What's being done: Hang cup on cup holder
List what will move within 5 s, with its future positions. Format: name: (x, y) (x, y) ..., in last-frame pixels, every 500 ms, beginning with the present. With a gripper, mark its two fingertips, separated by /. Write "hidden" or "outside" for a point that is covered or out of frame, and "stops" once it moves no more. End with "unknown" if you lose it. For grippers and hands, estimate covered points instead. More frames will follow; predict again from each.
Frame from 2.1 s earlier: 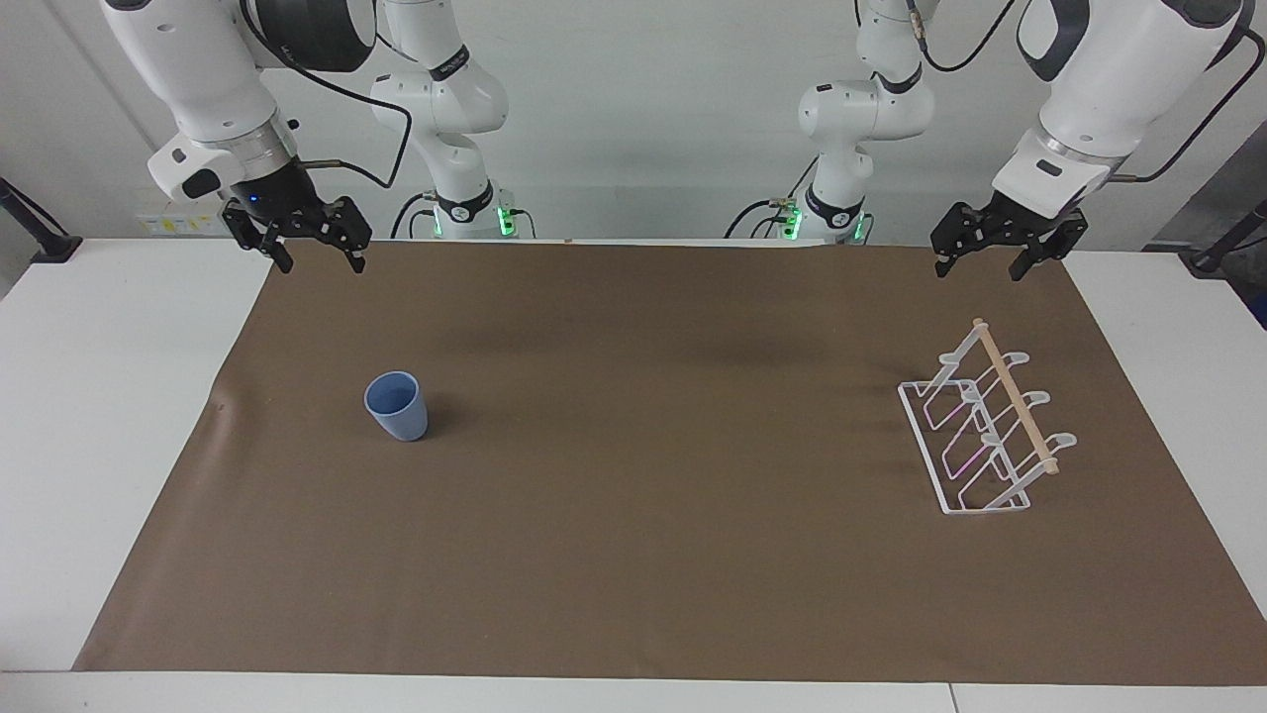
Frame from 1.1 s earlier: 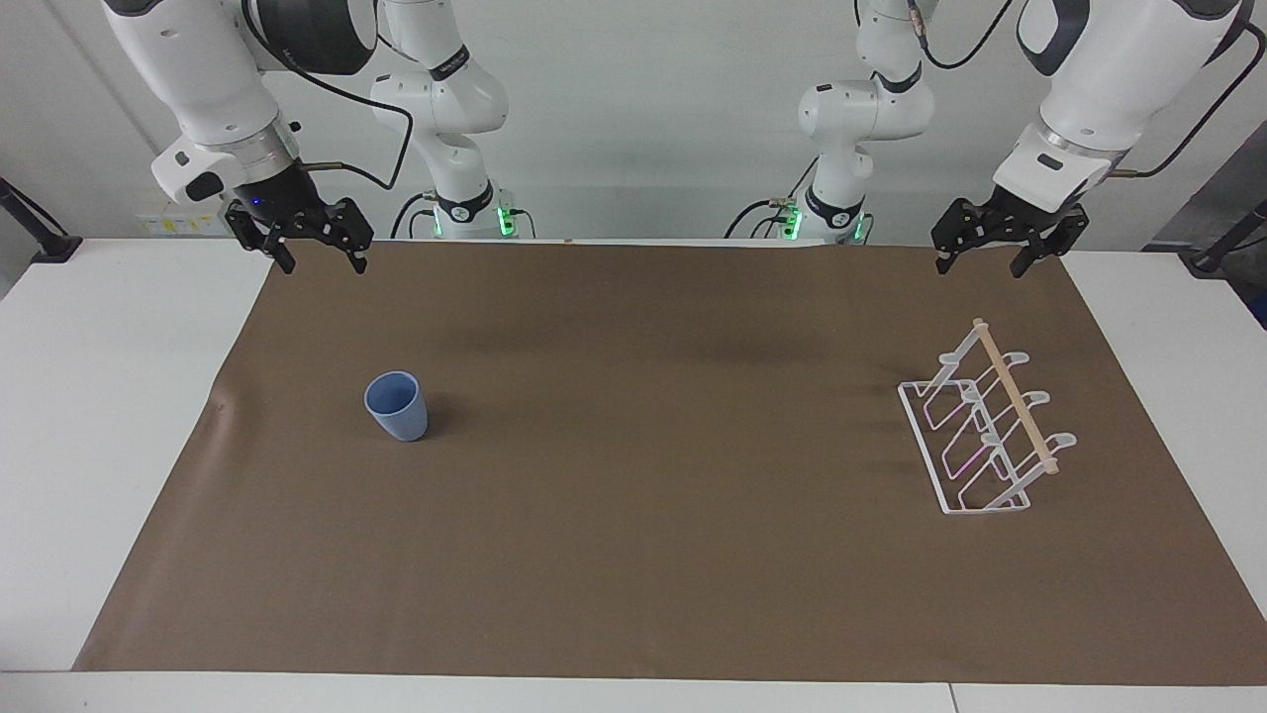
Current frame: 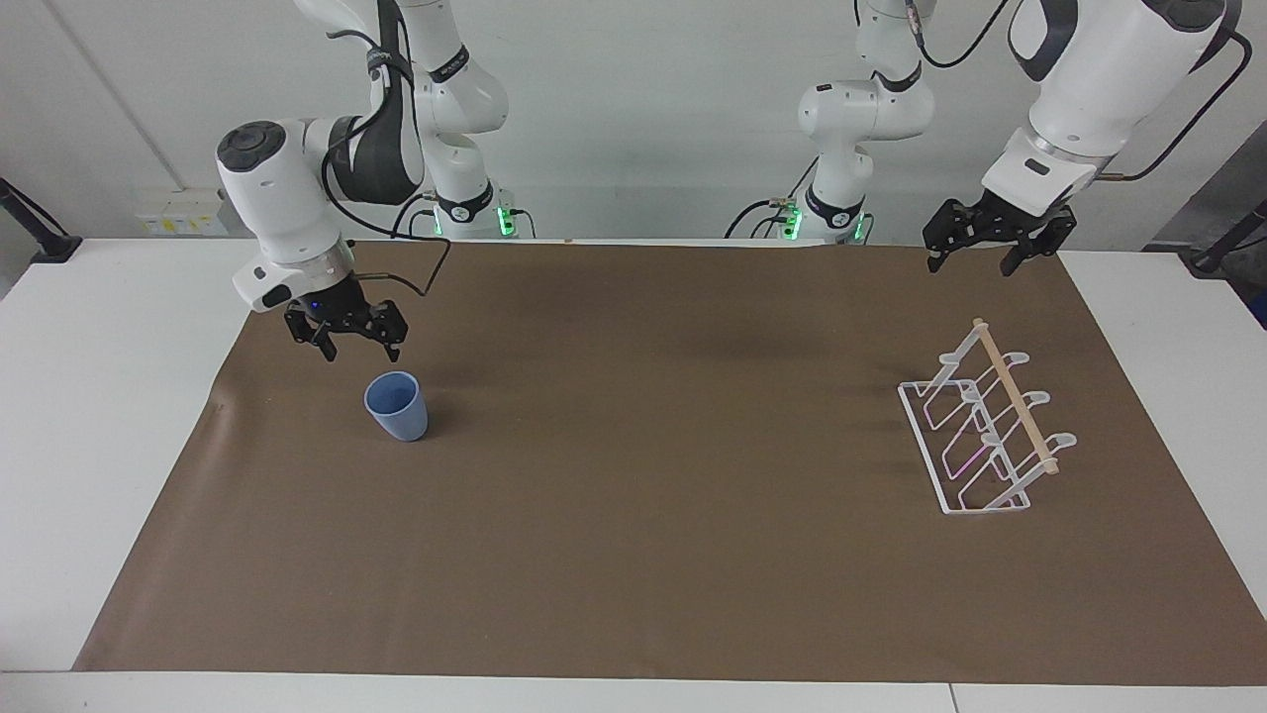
blue cup: (396, 406) (396, 406) (396, 406) (400, 406) (399, 403) (397, 400) (398, 398) (438, 379) (535, 356) (633, 308) (715, 261)
robot's left gripper: (936, 266)/(1005, 269) (936, 266)/(1005, 268) (936, 266)/(1004, 268) (936, 265)/(1004, 268) (935, 267)/(1003, 268) (937, 266)/(1004, 267) (936, 266)/(1003, 267) (936, 266)/(1003, 266) (936, 267)/(1002, 267) (906, 269)/(959, 260) (867, 277)/(879, 252)
robot's right gripper: (336, 358)/(394, 358) (344, 388)/(401, 388) (352, 390)/(407, 391) (356, 390)/(410, 391) (368, 397)/(394, 398) (377, 399)/(380, 399) (374, 398)/(376, 398) (407, 382)/(410, 382) (512, 362)/(515, 361) (611, 320)/(613, 318) (691, 276)/(693, 274)

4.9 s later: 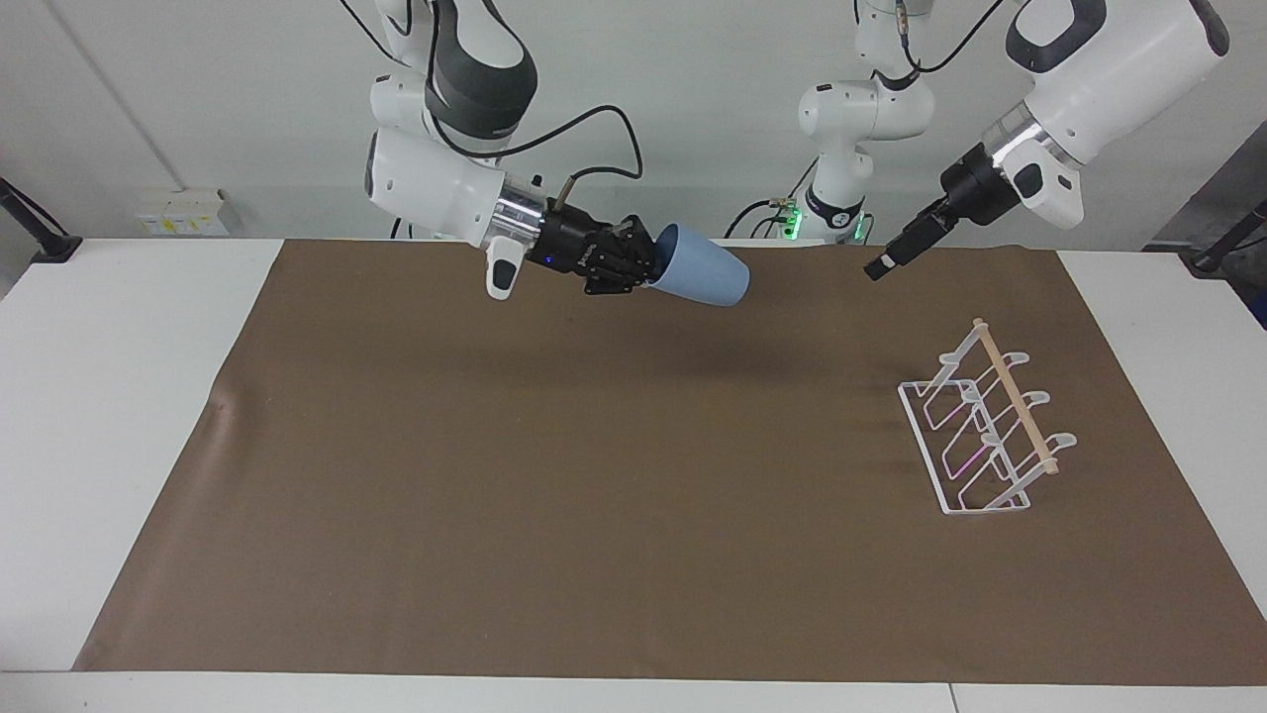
blue cup: (699, 267) (781, 236) (808, 218) (810, 216) (810, 216) (810, 218) (811, 220) (833, 235) (891, 264) (967, 304) (1023, 360)
robot's left gripper: (873, 274)/(894, 252) (857, 275)/(843, 242) (864, 257)/(844, 226) (853, 251)/(837, 222) (829, 250)/(820, 224) (822, 249)/(817, 230) (822, 249)/(818, 232) (840, 260)/(839, 242) (909, 292)/(917, 271) (985, 319)/(1012, 298) (1029, 384)/(1073, 360)
robot's right gripper: (673, 283)/(675, 281) (753, 254)/(755, 251) (781, 236)/(782, 234) (784, 233)/(786, 231) (783, 235)/(785, 232) (783, 236)/(785, 233) (770, 247)/(789, 226) (753, 255)/(788, 218) (690, 309)/(733, 258) (580, 367)/(634, 321) (472, 369)/(528, 334)

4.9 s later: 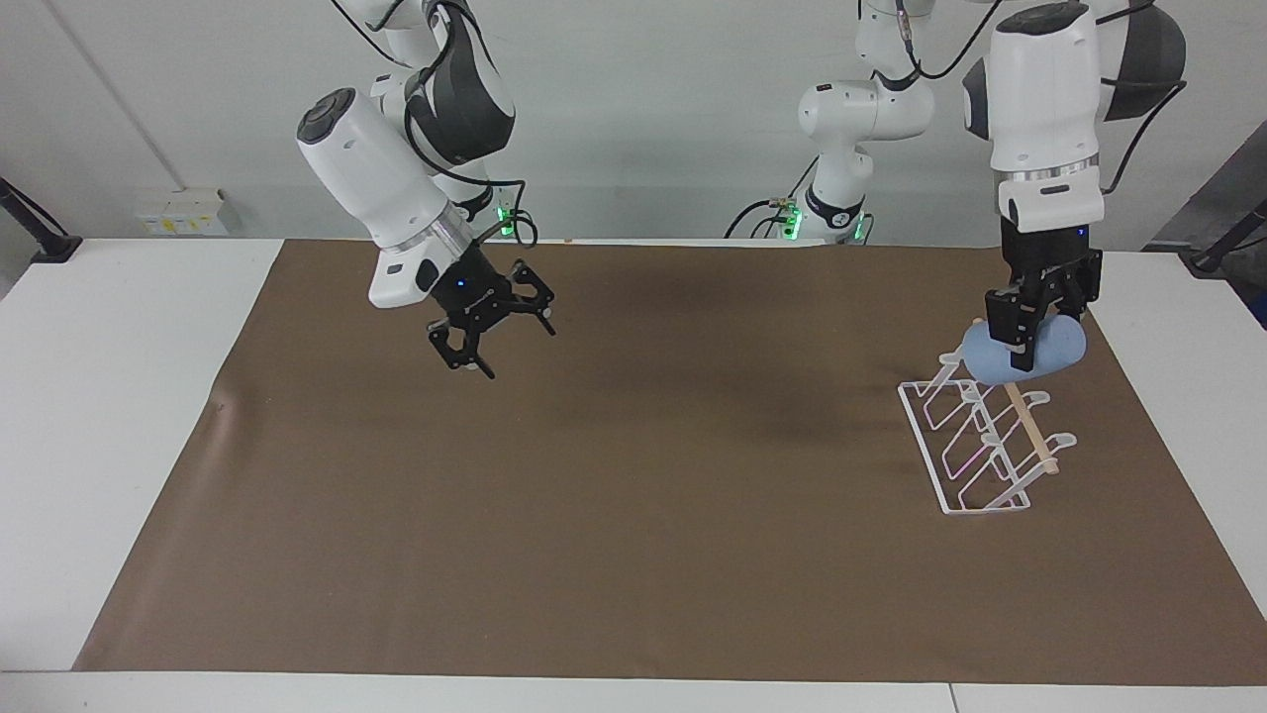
blue cup: (1022, 349) (1029, 405) (1041, 432) (1022, 438) (1009, 444) (999, 452) (970, 454) stops
robot's left gripper: (1028, 368)/(1070, 343) (1035, 427)/(1082, 403) (1043, 451)/(1088, 429) (1023, 459)/(1067, 439) (1012, 461)/(1055, 442) (1009, 461)/(1060, 439) (1008, 457)/(1064, 431) (964, 437)/(1018, 408) (966, 369)/(1020, 347) (962, 296)/(1027, 285) (964, 265)/(1037, 265)
robot's right gripper: (494, 373)/(549, 333) (401, 337)/(466, 323) (344, 302)/(412, 301) (346, 302)/(413, 308) (344, 305)/(411, 311) (324, 313)/(390, 322) stops

